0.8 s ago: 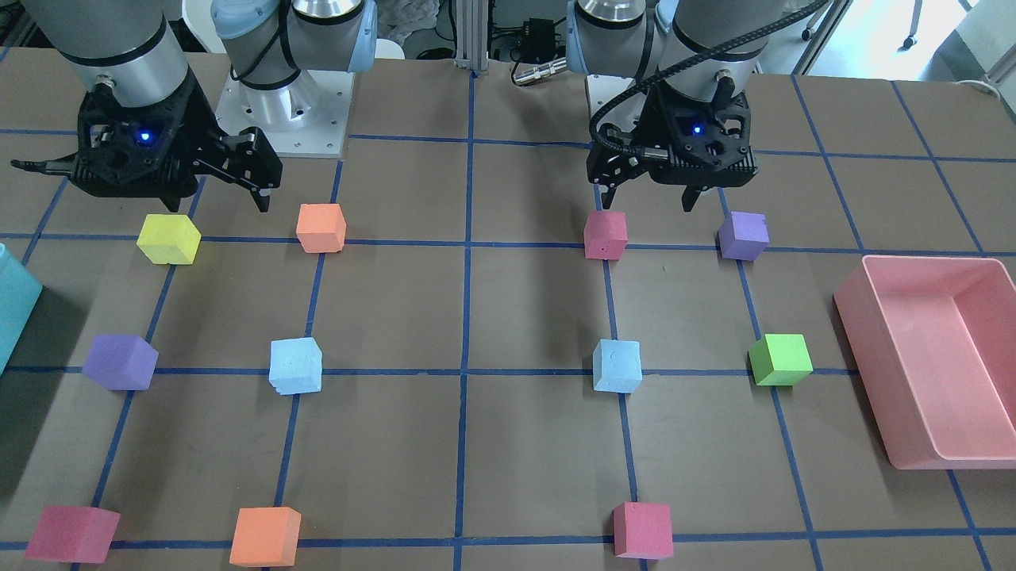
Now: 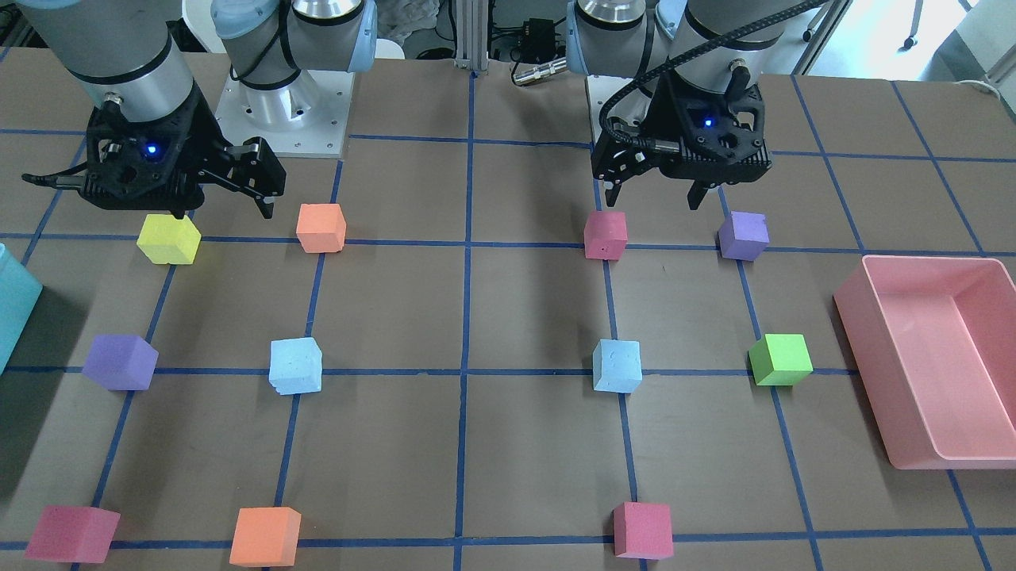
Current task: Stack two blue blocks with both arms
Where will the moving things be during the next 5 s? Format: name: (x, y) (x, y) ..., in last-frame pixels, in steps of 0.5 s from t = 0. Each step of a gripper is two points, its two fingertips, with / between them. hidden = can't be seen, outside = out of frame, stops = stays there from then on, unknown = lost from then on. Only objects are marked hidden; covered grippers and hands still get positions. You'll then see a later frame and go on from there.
light blue block: (295, 365) (295, 365) (295, 365) (295, 365) (295, 365) (308, 366) (333, 369) (367, 371) (433, 368) (452, 367) (461, 366)
robot's left gripper: (686, 205)/(612, 202) (686, 203)/(612, 201) (688, 206)/(614, 204) (689, 206)/(615, 204) (689, 207)/(615, 205) (689, 206)/(615, 204) (689, 208)/(616, 206) (688, 220)/(615, 219) (667, 314)/(600, 311) (664, 354)/(606, 353) (648, 358)/(594, 358)
robot's right gripper: (268, 214)/(187, 214) (275, 272)/(198, 273) (286, 332)/(215, 334) (307, 355)/(243, 361) (318, 359)/(258, 366) (320, 371)/(264, 378) (314, 379)/(278, 383) (391, 376)/(355, 378) (460, 365)/(429, 365) (475, 366)/(444, 365) (479, 367)/(449, 367)

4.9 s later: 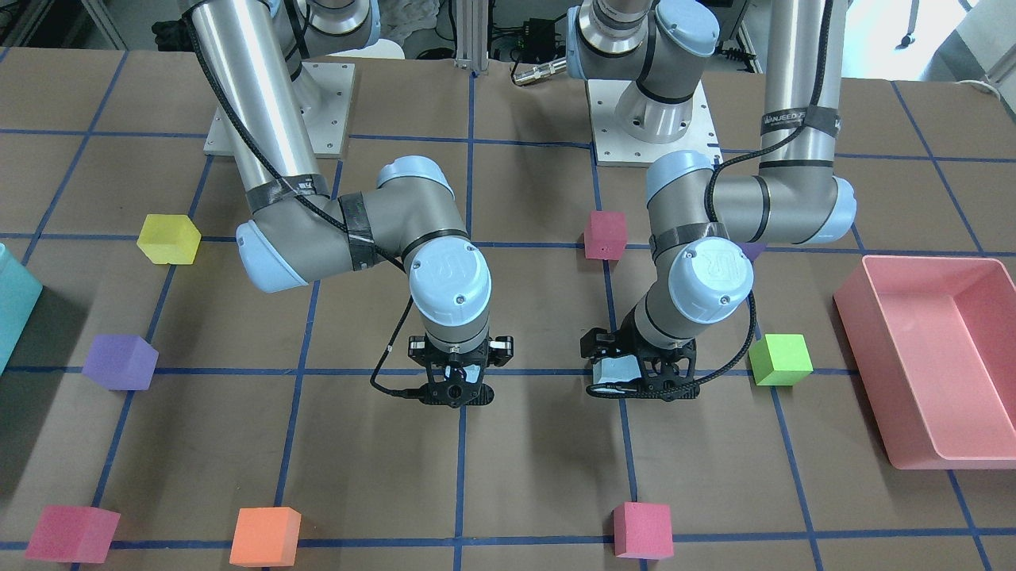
light blue block: (616, 365) (616, 367) (614, 369) (530, 364) (473, 358) (469, 351) (470, 346) stops
robot's left gripper: (650, 357)/(596, 357) (642, 361)/(590, 360) (630, 368)/(597, 367) (557, 366)/(522, 359) (492, 352)/(460, 342) (487, 347)/(456, 337) (488, 343)/(457, 334) (498, 343)/(448, 328) (526, 315)/(461, 298) (608, 237)/(530, 223) (670, 228)/(592, 220)
robot's right gripper: (479, 367)/(449, 366) (491, 372)/(438, 372) (448, 374)/(381, 372) (333, 329)/(256, 327) (259, 235)/(176, 231) (251, 219)/(167, 215) (260, 206)/(178, 202) (251, 201)/(168, 195) stops

